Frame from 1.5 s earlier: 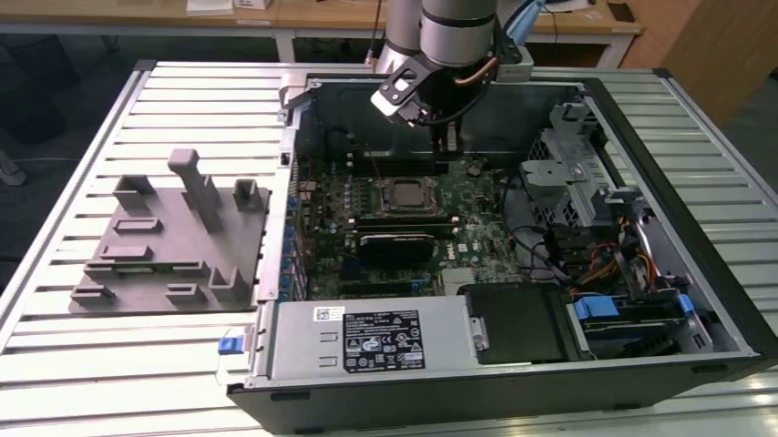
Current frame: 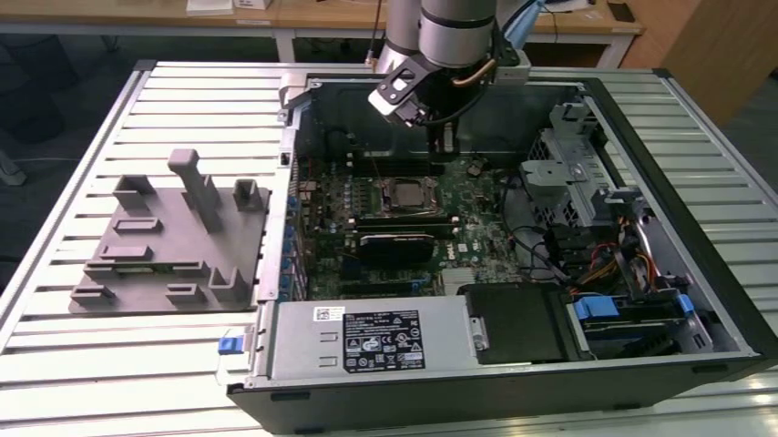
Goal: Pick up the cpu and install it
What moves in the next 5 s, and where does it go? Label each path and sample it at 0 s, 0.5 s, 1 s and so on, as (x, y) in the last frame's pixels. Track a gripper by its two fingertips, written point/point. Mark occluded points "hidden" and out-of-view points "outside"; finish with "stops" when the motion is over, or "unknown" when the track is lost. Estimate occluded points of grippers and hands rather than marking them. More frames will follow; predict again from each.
gripper: (435, 172)/(435, 172) (430, 174)/(430, 174) (423, 177)/(423, 177) (415, 179)/(415, 179) (410, 182)/(409, 182) (406, 185)/(406, 185) stops

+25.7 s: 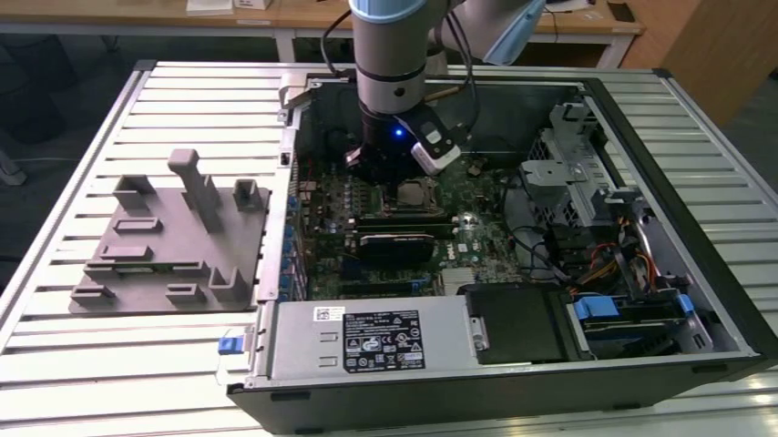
gripper: (392, 196)/(392, 196) (392, 197)/(391, 197) (392, 196)/(392, 196) (392, 192)/(392, 192) (393, 185)/(393, 185) (394, 178)/(394, 178) (396, 172)/(396, 172) (397, 171)/(396, 171) (402, 171)/(401, 172) stops

